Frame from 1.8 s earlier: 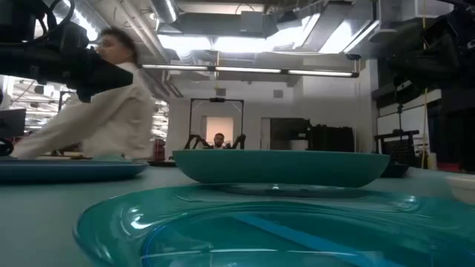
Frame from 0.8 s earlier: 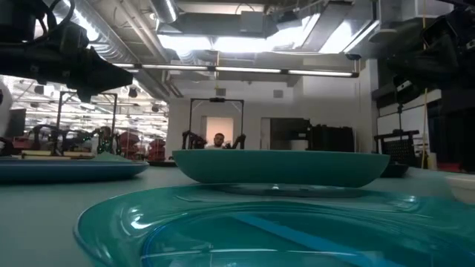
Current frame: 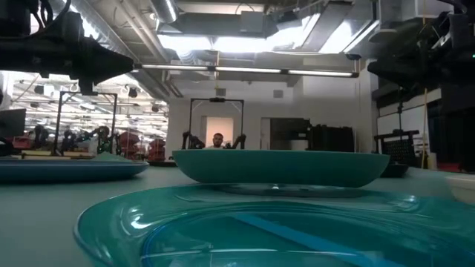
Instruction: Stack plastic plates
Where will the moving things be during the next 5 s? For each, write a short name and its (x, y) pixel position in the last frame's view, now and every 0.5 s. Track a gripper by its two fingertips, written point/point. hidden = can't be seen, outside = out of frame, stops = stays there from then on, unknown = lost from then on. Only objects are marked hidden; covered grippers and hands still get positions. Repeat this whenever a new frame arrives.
robot's left gripper: (133, 66)/(133, 62) (133, 65)/(133, 60) (135, 74)/(135, 68) (136, 77)/(136, 71) (136, 74)/(135, 69) (135, 76)/(134, 71) (135, 63)/(133, 58) stops
robot's right gripper: (369, 65)/(369, 65) (359, 76)/(359, 76) (346, 80)/(346, 80) (312, 75)/(312, 75) (281, 70)/(281, 71) (225, 81)/(231, 89) (160, 105)/(172, 115) (142, 149)/(156, 158) (132, 148)/(146, 159) (138, 159)/(143, 162) (141, 157)/(141, 157)

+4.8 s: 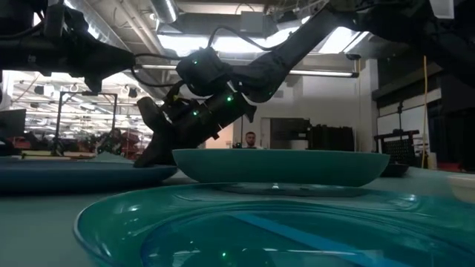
blue plastic plate: (67, 177) (69, 162) (76, 140) (73, 143) (74, 163) (76, 174) stops
deep teal green plate: (281, 168) (281, 168) (281, 168) (281, 168) (287, 168) (291, 168) (291, 168) (291, 168) (291, 168) (278, 148) (236, 141)
robot's left gripper: (135, 62)/(133, 57) (135, 59)/(133, 53) (134, 50)/(133, 43) (135, 50)/(133, 44) (135, 50)/(133, 44) (135, 51)/(133, 44) (135, 55)/(133, 49) (135, 56)/(134, 50) (135, 58)/(134, 52) (135, 64)/(134, 58) (135, 65)/(134, 59)
robot's right gripper: (139, 159)/(140, 159) (142, 143)/(142, 143) (148, 91)/(149, 91) (145, 94)/(145, 94) (152, 133)/(154, 134) (173, 108)/(179, 114) (266, 114)/(268, 117) (304, 146)/(309, 147) (311, 161)/(316, 161) (307, 166)/(307, 166) (261, 116)/(261, 116)

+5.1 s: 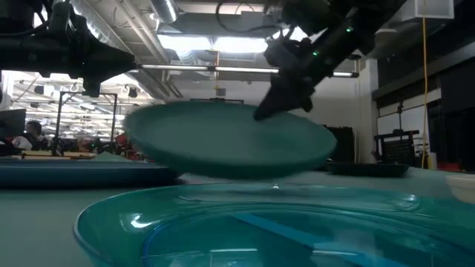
blue plastic plate: (76, 174) (76, 174) (76, 174) (76, 174) (76, 174) (76, 174) (75, 175) (73, 176) (66, 169) (109, 168) (169, 171)
deep teal green plate: (230, 140) (136, 129) (75, 127) (73, 153) (73, 154) (73, 154) (72, 154) (70, 154) (64, 147) (105, 149) (163, 155)
robot's right gripper: (254, 111)/(254, 111) (198, 108)/(198, 108) (151, 120)/(151, 120) (147, 134)/(150, 137) (179, 123)/(186, 125) (203, 147)/(202, 143) (194, 157)/(189, 146) (180, 173)/(174, 159) (171, 169)/(167, 161) (184, 174)/(184, 173) (228, 184)/(228, 184)

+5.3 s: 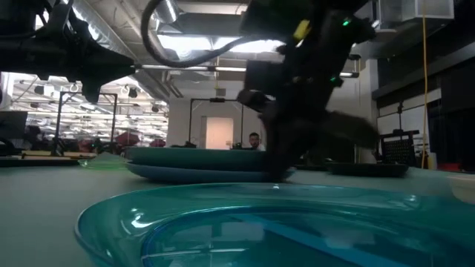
blue plastic plate: (210, 173) (242, 173) (260, 174) stops
deep teal green plate: (202, 159) (232, 159) (251, 159) stops
small black plate: (367, 170) (367, 170) (367, 170) (367, 170) (367, 170) (367, 170) (367, 170) (367, 170) (370, 169) (353, 163) (311, 138)
robot's left gripper: (135, 69)/(134, 63) (135, 69)/(134, 63) (135, 69)/(134, 63) (135, 69)/(134, 63) (142, 78)/(141, 72) (151, 88)/(152, 84) (154, 90)/(155, 86) (154, 91)/(155, 87) (154, 91)/(155, 87) (154, 90)/(154, 86) (151, 90)/(151, 85)
robot's right gripper: (277, 180)/(277, 180) (333, 188)/(333, 188) (339, 185)/(329, 181) (361, 108)/(347, 108) (334, 104)/(332, 103) (321, 126)/(323, 124) (346, 148)/(352, 146) (345, 164)/(351, 159) (349, 170)/(351, 167) (340, 162)/(340, 161) (298, 131)/(298, 131)

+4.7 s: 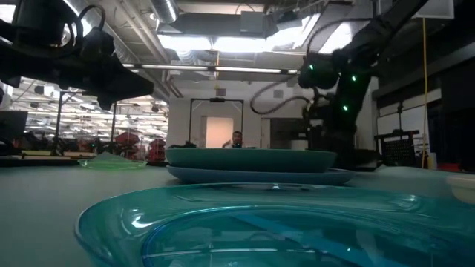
small black plate: (341, 159) (291, 124) (257, 99) (258, 133) (254, 143) hidden hidden hidden hidden hidden hidden
robot's left gripper: (154, 90)/(154, 86) (149, 88)/(147, 83) (139, 88)/(136, 83) (137, 87)/(133, 81) (138, 86)/(134, 80) (138, 87)/(134, 81) (135, 79)/(131, 73) (135, 58)/(130, 50) (141, 62)/(138, 55) stops
robot's right gripper: (324, 153)/(324, 153) (284, 113)/(284, 113) (268, 79)/(268, 79) (275, 127)/(275, 127) (271, 136)/(269, 134) (283, 75)/(277, 83) (366, 80)/(355, 92) outside outside outside outside

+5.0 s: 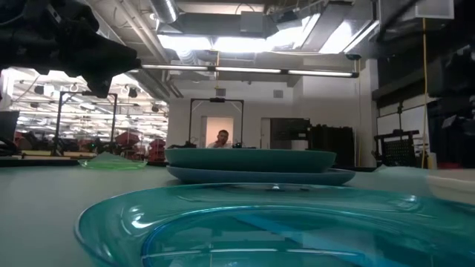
small white plate: (460, 189) (448, 145) (377, 85) (328, 99) (283, 125) (251, 145) hidden hidden hidden hidden hidden
robot's left gripper: (141, 62)/(137, 55) (141, 62)/(137, 55) (140, 61)/(136, 54) (140, 61)/(136, 54) (140, 60)/(136, 53) (140, 60)/(136, 53) (141, 61)/(137, 54) (167, 76)/(167, 73) (162, 112)/(165, 112) (155, 122)/(158, 122) (143, 128)/(146, 129)
robot's right gripper: outside (437, 134)/(437, 134) (340, 87)/(340, 87) (287, 90)/(287, 90) (273, 123)/(273, 123) (270, 136)/(271, 137) (277, 90)/(279, 97) (312, 56)/(305, 67) (313, 52)/(308, 62) (313, 55)/(308, 64) (311, 49)/(307, 59)

